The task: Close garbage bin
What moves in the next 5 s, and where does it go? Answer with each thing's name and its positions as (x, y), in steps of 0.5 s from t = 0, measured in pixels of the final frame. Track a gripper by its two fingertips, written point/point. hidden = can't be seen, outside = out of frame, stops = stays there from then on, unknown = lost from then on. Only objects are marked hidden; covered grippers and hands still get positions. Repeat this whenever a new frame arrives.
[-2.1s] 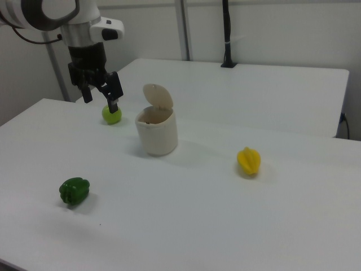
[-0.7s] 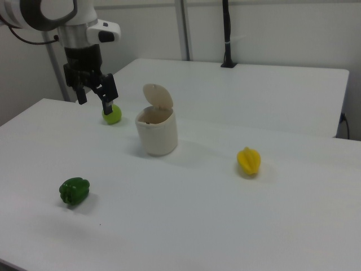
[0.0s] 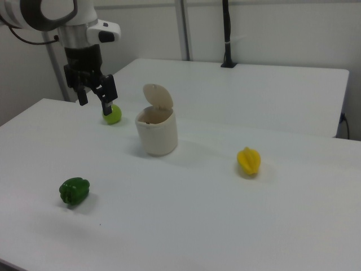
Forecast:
gripper: (109, 113)/(87, 105) (105, 115)/(91, 109) (95, 114)/(95, 114) (107, 109)/(107, 109) (131, 97)/(130, 97) (138, 84)/(137, 84) (147, 75)/(147, 75) (149, 68)/(149, 68) (156, 71)/(156, 71) (161, 74)/(161, 74) (162, 76)/(162, 76)

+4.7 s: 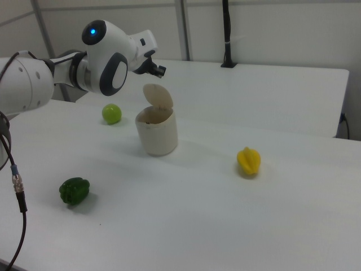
small white garbage bin with hinged lid: (157, 123) (157, 123) (157, 123) (157, 123) (157, 124) (157, 125) (157, 127) (157, 128) stops
gripper: (161, 75)/(161, 75) (162, 77)/(162, 77) (162, 78)/(162, 78) (162, 78)/(162, 78) (162, 80)/(162, 80) (161, 88)/(161, 88) (157, 102)/(157, 102) (154, 112)/(154, 112) (152, 118)/(152, 118) stops

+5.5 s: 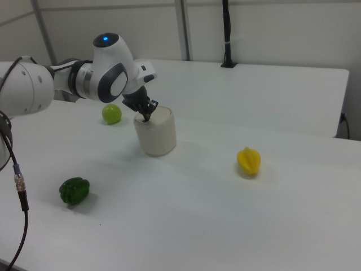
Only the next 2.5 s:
gripper: (149, 118)/(149, 118) (145, 111)/(145, 111) (133, 113)/(125, 110) (125, 125)/(105, 117) (120, 121)/(99, 112) (117, 121)/(96, 111)

